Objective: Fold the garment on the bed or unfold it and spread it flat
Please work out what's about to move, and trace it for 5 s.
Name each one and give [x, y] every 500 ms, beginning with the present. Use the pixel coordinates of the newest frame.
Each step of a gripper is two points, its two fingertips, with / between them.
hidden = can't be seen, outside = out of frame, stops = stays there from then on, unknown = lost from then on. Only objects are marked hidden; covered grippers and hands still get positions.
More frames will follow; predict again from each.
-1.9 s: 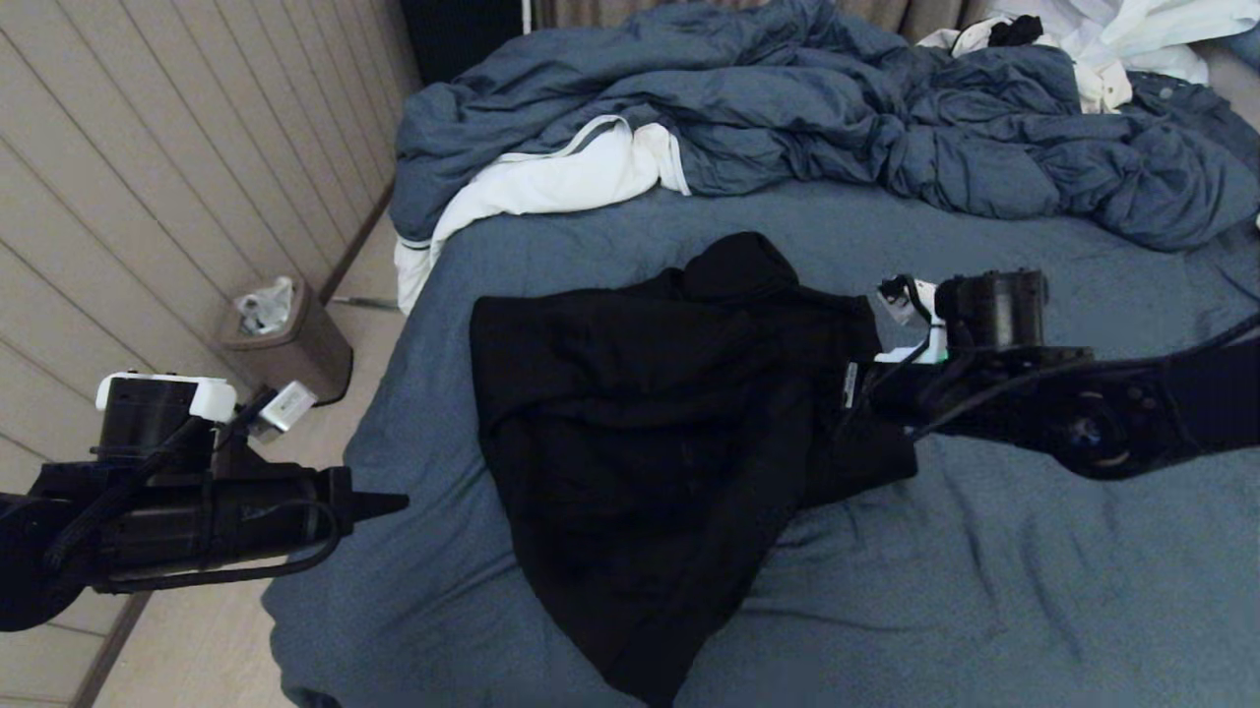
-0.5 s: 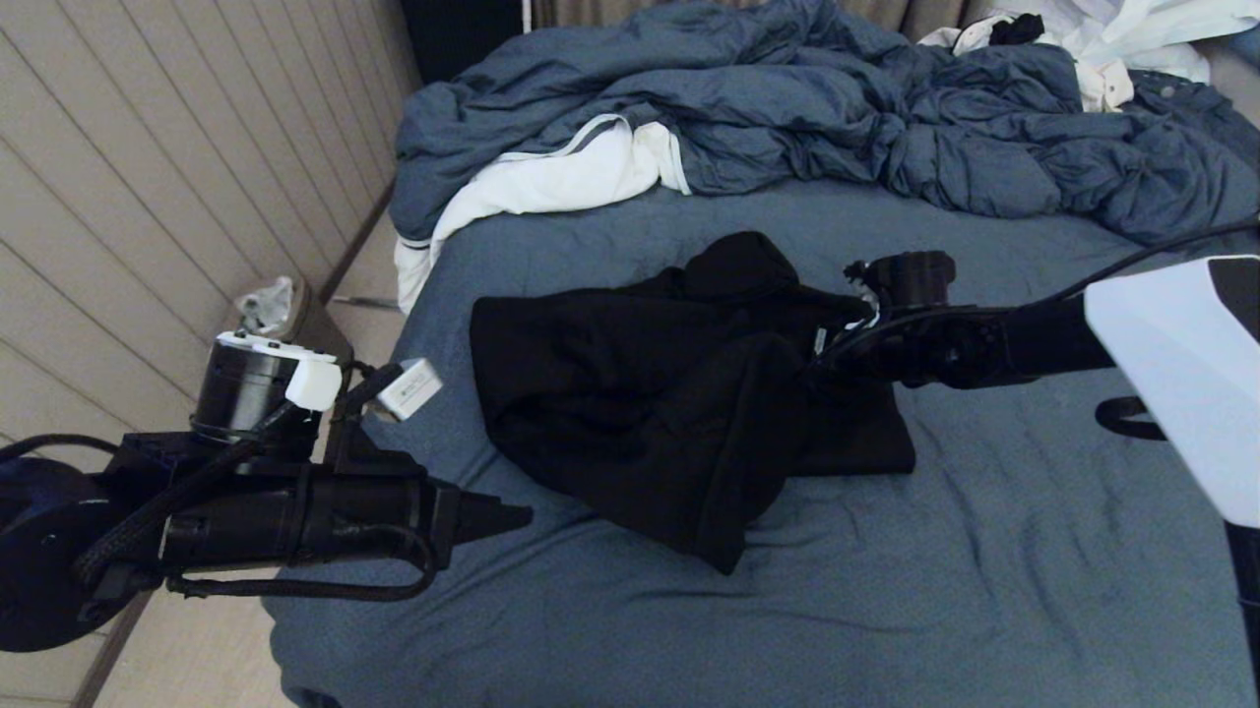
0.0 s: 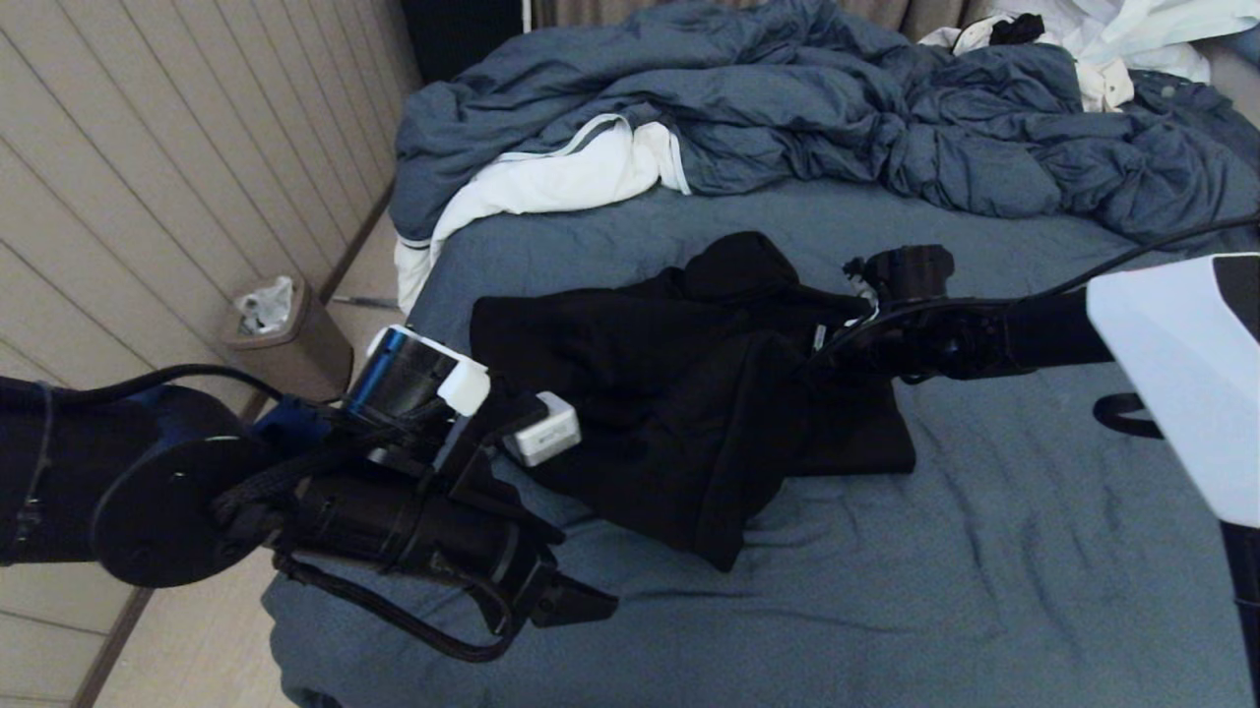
robot's left gripper: [561, 538]/[617, 607] [610, 523]/[671, 617] [624, 602]/[719, 662] [644, 588]/[750, 590] [640, 542]/[735, 530] [651, 531]/[743, 510] [674, 528]/[756, 511] [719, 519]/[723, 518] [707, 478]/[711, 477] [685, 401]/[690, 400] [642, 376]/[647, 375]

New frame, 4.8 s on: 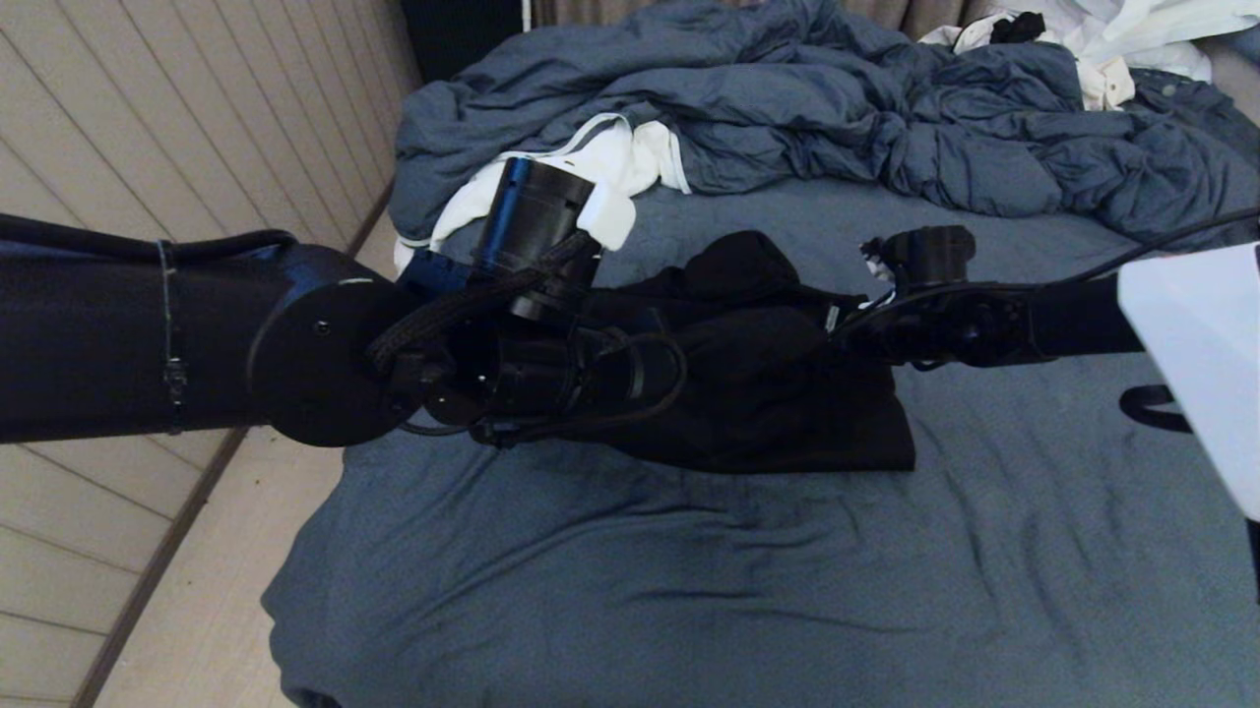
robot's left gripper: [657, 379]/[662, 377] [617, 413]/[621, 411] [598, 478]/[603, 476] [588, 478]/[593, 477] [565, 351]/[568, 349] [573, 335]/[576, 333] [577, 341]/[580, 339] [572, 350]/[581, 344] [558, 340]/[599, 313] [525, 313]/[580, 274] [503, 307]/[567, 261]
robot's right gripper: [826, 337]/[830, 338] [836, 347]/[840, 348] [872, 388]/[876, 389] [890, 391]/[894, 392] [880, 328]/[884, 329] [863, 326]/[867, 327] [858, 334]/[862, 334] [848, 340]/[852, 341] [835, 326]/[866, 333] [847, 293]/[906, 308] [873, 269]/[944, 290]

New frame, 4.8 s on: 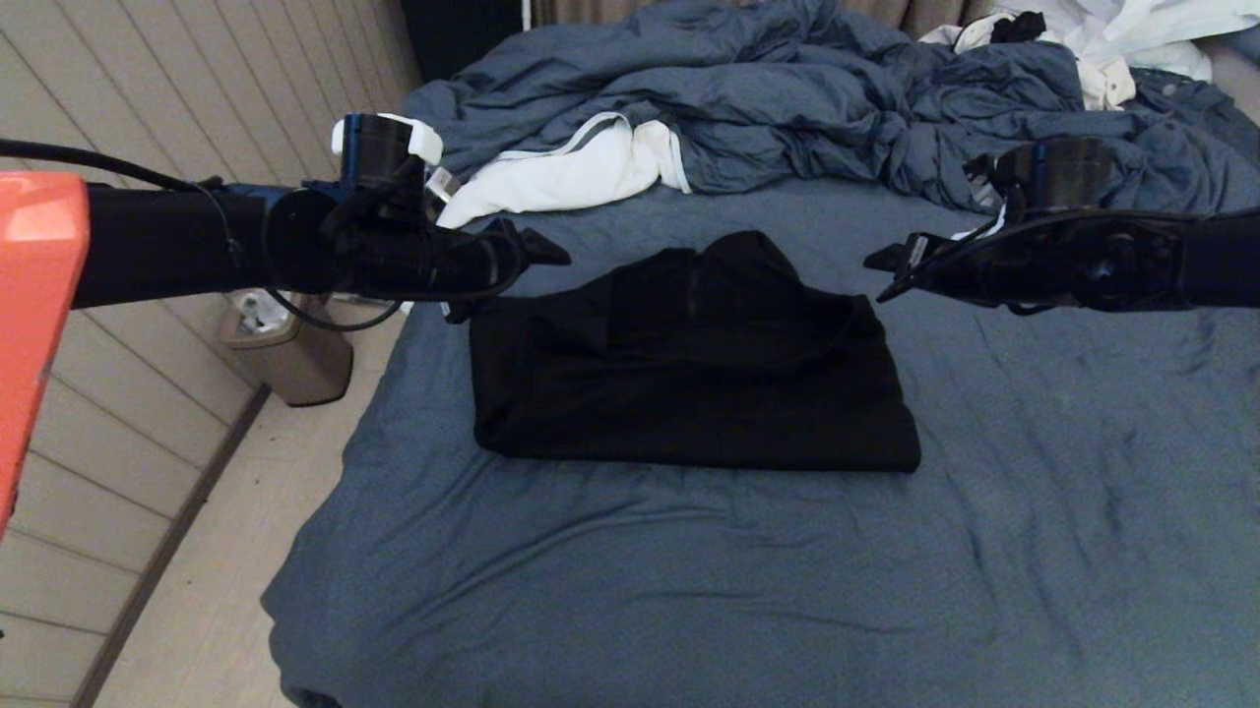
robot's left gripper: [512, 303]/[573, 258] [506, 356]/[550, 336] [570, 365]/[571, 364] [605, 370]/[606, 370] [598, 378]/[600, 377] [598, 369]/[599, 369] stops
robot's right gripper: [869, 268]/[937, 287] [895, 311]/[941, 321] [875, 354]/[877, 355] [797, 387]/[800, 387] [745, 381]/[748, 381] [733, 366]/[735, 366] [719, 348]/[721, 348] [719, 382]/[722, 382] [701, 363]/[703, 363] [708, 339]/[711, 339] [725, 291]/[727, 291]

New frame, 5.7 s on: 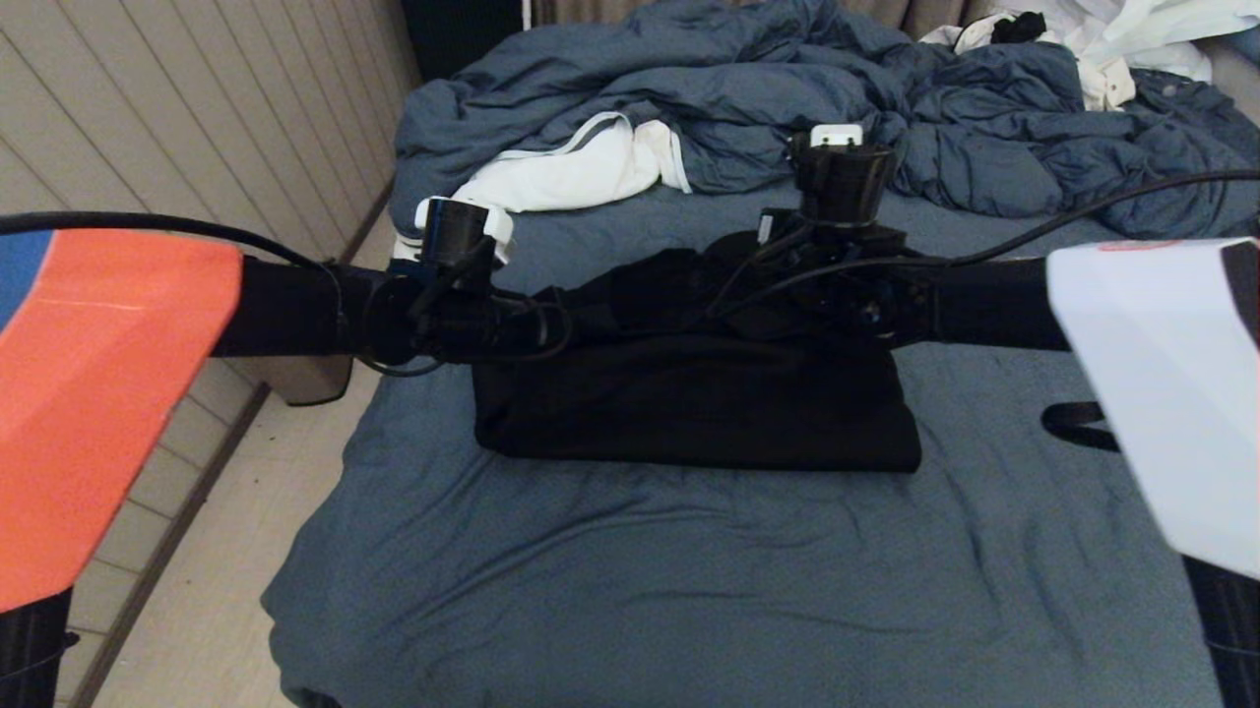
robot's left gripper: [576, 334]/[578, 333] [475, 363]/[476, 363] [431, 405]/[454, 395] [441, 405]/[489, 383] [453, 401]/[511, 375] [463, 409]/[522, 383] [456, 426]/[516, 400] [502, 392]/[571, 369] [578, 416]/[649, 405] [535, 378]/[601, 363] [502, 365]/[565, 342]
robot's right gripper: [812, 220]/[815, 220] [940, 300]/[942, 301] [979, 407]/[982, 408] [966, 428]/[972, 430] [925, 415]/[976, 432] [903, 413]/[969, 437] [896, 417]/[967, 443] stops

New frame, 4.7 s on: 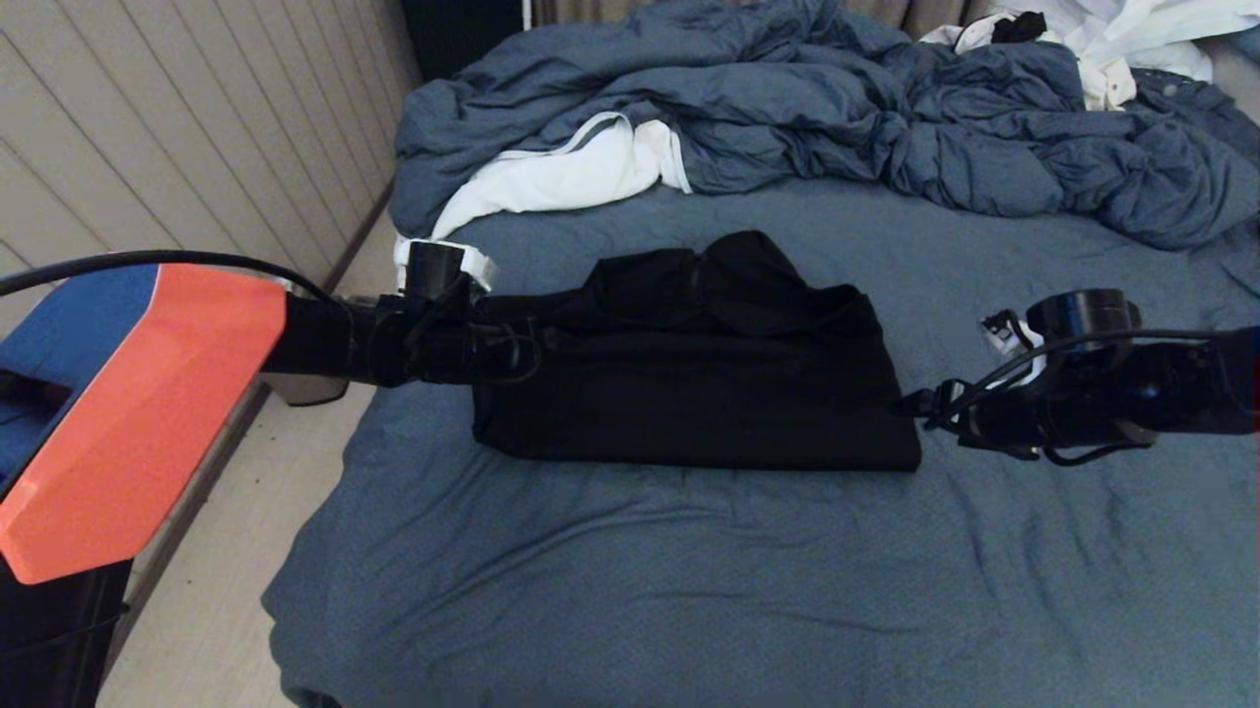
robot's left gripper: [520, 361]/[583, 343] [487, 395]/[551, 372] [467, 421]/[531, 396] [469, 436]/[532, 413] [471, 427]/[530, 403] [482, 420]/[527, 400] [515, 403]/[518, 402] stops
robot's right gripper: [891, 419]/[965, 447] [894, 422]/[968, 450] [893, 424]/[968, 453] [892, 426]/[966, 455] [892, 427]/[966, 456] [893, 427]/[967, 456] [898, 432]/[973, 462] [910, 443]/[986, 475] [879, 429]/[947, 462] [850, 439]/[917, 470] [847, 439]/[913, 470]

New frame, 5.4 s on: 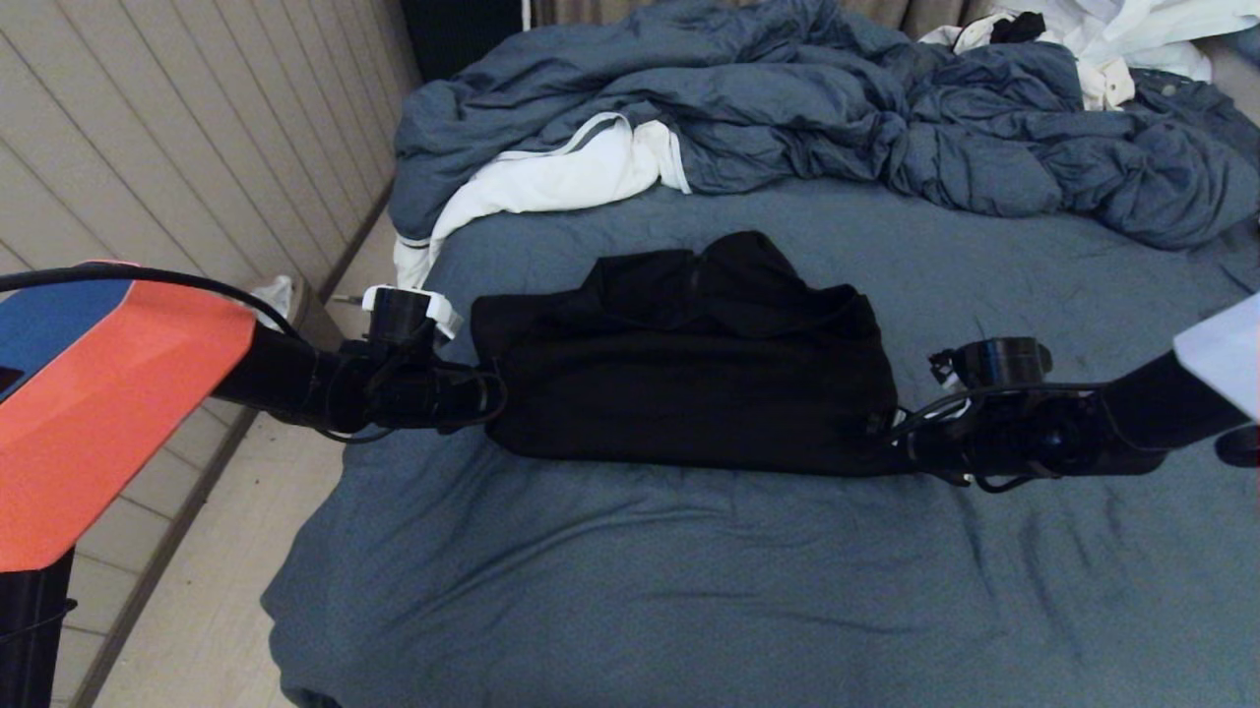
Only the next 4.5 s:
black hoodie: [693, 366] [693, 366] [693, 366] [693, 366] [694, 379] [698, 413] [701, 446] [708, 469] stops
robot's left gripper: [521, 400]/[524, 399] [521, 399]/[524, 398] [521, 399]/[524, 397] [521, 398]/[524, 396] [524, 406]/[527, 404] [515, 426]/[518, 424] [497, 494]/[501, 492] [491, 522]/[499, 518] [470, 546]/[516, 526] [435, 518]/[492, 488]
robot's right gripper: [847, 439]/[914, 471] [844, 421]/[907, 456] [845, 423]/[906, 458] [864, 433]/[887, 448] [878, 441]/[882, 444] [891, 467]/[895, 470] [930, 534]/[935, 537] [951, 567]/[956, 569] stops

